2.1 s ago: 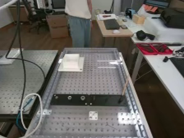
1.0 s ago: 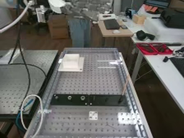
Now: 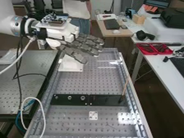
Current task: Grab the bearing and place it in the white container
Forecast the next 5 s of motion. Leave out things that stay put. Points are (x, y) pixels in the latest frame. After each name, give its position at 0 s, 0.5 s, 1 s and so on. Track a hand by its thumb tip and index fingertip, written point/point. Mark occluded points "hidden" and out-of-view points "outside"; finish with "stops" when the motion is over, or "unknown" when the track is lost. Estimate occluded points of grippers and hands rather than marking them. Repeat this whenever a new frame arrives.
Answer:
five-fingered robot hand: (79, 50)/(94, 49) (76, 64)/(88, 63) (76, 79)/(87, 78) (79, 89)/(87, 89) (80, 95)/(88, 94) (80, 97)/(87, 96) (81, 98)/(87, 97) (81, 98)/(86, 97) stops
human hand, in black glove on the left: outside (84, 6)/(89, 4) (85, 12)/(90, 11) (86, 18)/(91, 16) (87, 20)/(92, 19) (87, 22)/(92, 20) (87, 23)/(92, 22) stops

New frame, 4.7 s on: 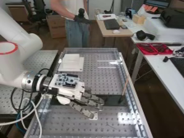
five-fingered robot hand: (81, 98)/(85, 98) (81, 98)/(85, 98) (81, 98)/(85, 98) (81, 98)/(85, 98) (81, 98)/(85, 98) (81, 98)/(85, 98) (81, 92)/(86, 91) (80, 77)/(84, 77) (76, 61)/(80, 60) (71, 53)/(75, 52) (67, 52)/(71, 52)
human hand, in black glove on the left: (87, 24)/(92, 23) (87, 24)/(92, 23) (87, 24)/(91, 23) (87, 24)/(92, 23) (87, 24)/(92, 23) (87, 24)/(92, 24) (87, 19)/(92, 17) (84, 12)/(90, 10) (81, 6)/(86, 5) (78, 6)/(83, 5) (76, 9)/(81, 7)
human hand, bare on the right: (89, 29)/(89, 32) (89, 29)/(89, 32) (89, 29)/(89, 32) (89, 29)/(90, 32) (89, 29)/(90, 32) (89, 29)/(90, 32) (89, 29)/(90, 32) (89, 29)/(90, 32) (88, 29)/(89, 32) (84, 28)/(85, 31) (81, 26)/(82, 29)

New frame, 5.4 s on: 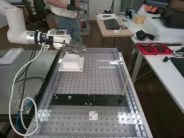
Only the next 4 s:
five-fingered robot hand: (68, 53)/(72, 53) (70, 60)/(74, 59) (70, 49)/(78, 47) (71, 34)/(82, 30) (77, 26)/(93, 20) (80, 26)/(98, 20) (80, 24)/(98, 18) (78, 25)/(96, 19) (76, 26)/(95, 20)
human hand, bare on the right: (81, 25)/(83, 28) (82, 25)/(84, 28) (91, 25)/(95, 26) (103, 25)/(109, 24) (106, 25)/(112, 24) (105, 22)/(111, 20) outside outside outside

